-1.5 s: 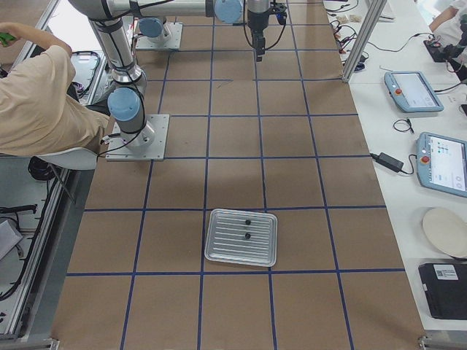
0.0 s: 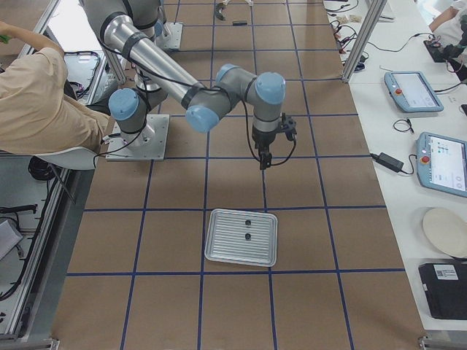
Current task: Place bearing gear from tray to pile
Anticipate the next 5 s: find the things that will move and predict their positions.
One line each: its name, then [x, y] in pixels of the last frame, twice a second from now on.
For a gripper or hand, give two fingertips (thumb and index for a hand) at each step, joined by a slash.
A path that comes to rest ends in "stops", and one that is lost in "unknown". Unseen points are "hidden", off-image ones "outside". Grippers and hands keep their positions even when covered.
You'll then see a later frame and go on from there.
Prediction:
small black bearing gear: [248, 222] hidden hidden hidden hidden hidden hidden [251, 210] [257, 182] [254, 123] [251, 87]
human hand on the left: [2, 41]/[0, 34] outside outside outside outside outside outside [42, 19]/[33, 15] [43, 14]/[35, 11] [48, 12]/[40, 9] [45, 15]/[38, 11]
robot's right gripper: [258, 149]/[263, 168] [253, 199]/[259, 219] [247, 211]/[253, 231] [246, 216]/[251, 234] [246, 218]/[249, 231] [247, 220]/[249, 229] [246, 219]/[248, 227] [246, 219]/[248, 224] [255, 178]/[257, 183] [259, 113]/[260, 117] [247, 78]/[248, 81]

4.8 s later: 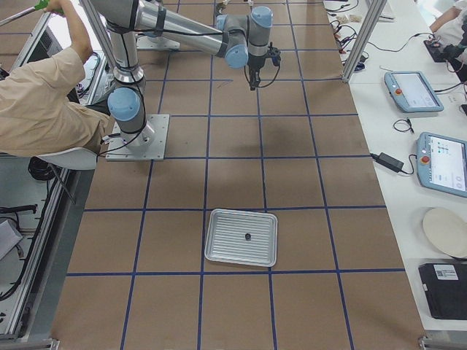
small black bearing gear: [252, 88] [248, 85] [243, 81] [239, 77] hidden hidden hidden [239, 77] [239, 77] [244, 72] [250, 51]
human hand on the left: [50, 12]/[43, 8] [37, 21]/[29, 16] [23, 30]/[15, 23] [10, 38]/[2, 31] outside outside outside outside outside outside outside
robot's left gripper: outside/[245, 2] outside/[246, 3] outside/[245, 3] [244, 0]/[244, 9] [242, 21]/[242, 31] [241, 47]/[239, 57] [243, 62]/[240, 72] [242, 69]/[239, 78] [241, 72]/[239, 78] [244, 72]/[243, 74] [257, 48]/[256, 50]
robot's right gripper: [252, 87]/[252, 90] [241, 69]/[241, 72] [237, 66]/[237, 70] [249, 64]/[249, 76] [264, 97]/[267, 111] [255, 154]/[259, 173] [245, 202]/[251, 223] [249, 219]/[255, 239] [246, 226]/[251, 243] [246, 228]/[251, 243] [246, 230]/[250, 242]

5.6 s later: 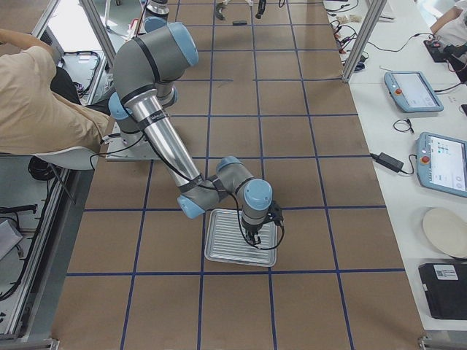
small black bearing gear: [258, 17] [251, 14] [243, 12] hidden hidden hidden hidden hidden hidden hidden hidden
small black bearing gear: [248, 236] [258, 189] [267, 142] [266, 109] [255, 88] [245, 69] [247, 73] stops
human hand on the left: outside outside [29, 35]/[23, 39] [43, 41]/[39, 45] [68, 52]/[69, 57] [92, 62]/[98, 68] outside outside outside outside outside
robot's left gripper: [258, 16]/[258, 18] [251, 4]/[251, 7] [242, 8]/[242, 10] [238, 14]/[238, 16] [240, 10]/[240, 16] outside/[250, 6] [259, 3]/[259, 11] [262, 15]/[261, 23] [263, 32]/[261, 41] [260, 53]/[258, 62] [255, 63]/[252, 71]
robot's right gripper: [248, 234]/[250, 239] [259, 214]/[261, 219] [271, 146]/[273, 151] [263, 92]/[264, 96] [245, 66]/[245, 69] [244, 67]/[244, 70] [251, 63]/[251, 71] [260, 62]/[261, 75] [256, 48]/[257, 62] [253, 42]/[256, 56] [253, 42]/[256, 57]

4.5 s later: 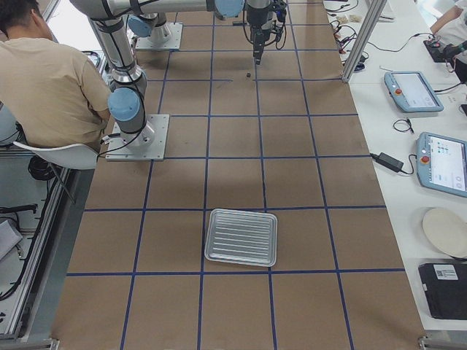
robot's left gripper: [260, 54]/[258, 63] [254, 63]/[252, 72] [252, 67]/[249, 75] [250, 71]/[249, 76] [252, 70]/[251, 72] [261, 48]/[260, 50] [262, 16]/[261, 18] [249, 5]/[249, 6] [242, 10]/[241, 11] stops

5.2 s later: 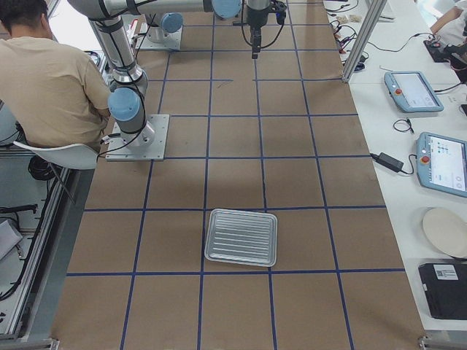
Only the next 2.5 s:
robot's left gripper: [238, 11]/[237, 12] [237, 11]/[236, 12] [239, 7]/[238, 10] outside outside outside

